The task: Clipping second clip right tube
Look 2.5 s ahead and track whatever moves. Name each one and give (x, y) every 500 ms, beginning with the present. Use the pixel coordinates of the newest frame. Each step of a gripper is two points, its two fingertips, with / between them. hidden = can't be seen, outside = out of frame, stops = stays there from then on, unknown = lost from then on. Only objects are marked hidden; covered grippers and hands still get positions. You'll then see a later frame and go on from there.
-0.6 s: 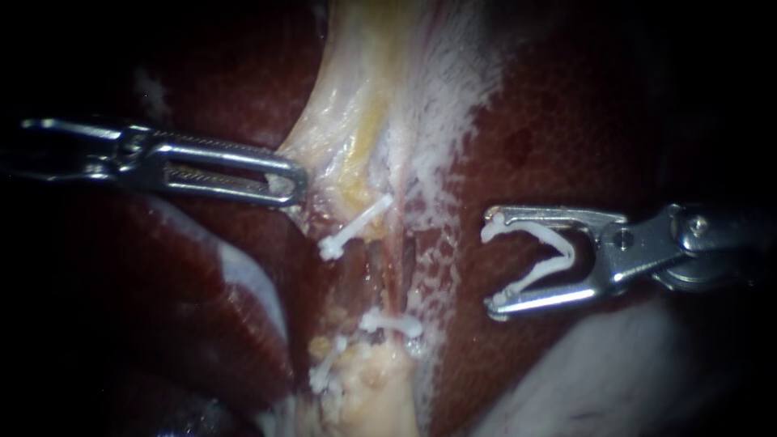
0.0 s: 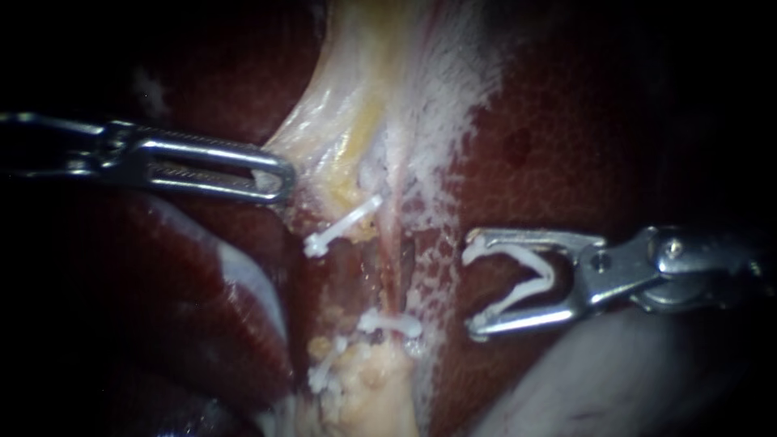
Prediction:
white surgical clip: (512, 282) (452, 318) (419, 324) (388, 336) (387, 340) (385, 343)
pale gallbladder tissue: (356, 121) (330, 138) (320, 138) stops
left gripper: (294, 175)/(289, 193) (257, 204)/(251, 225) (244, 198)/(238, 220) (243, 192)/(238, 215) stops
right gripper: (467, 238)/(470, 330) (416, 279)/(413, 363) (384, 288)/(381, 371) (359, 301)/(347, 381) (354, 317)/(346, 370) (348, 333)/(344, 359)

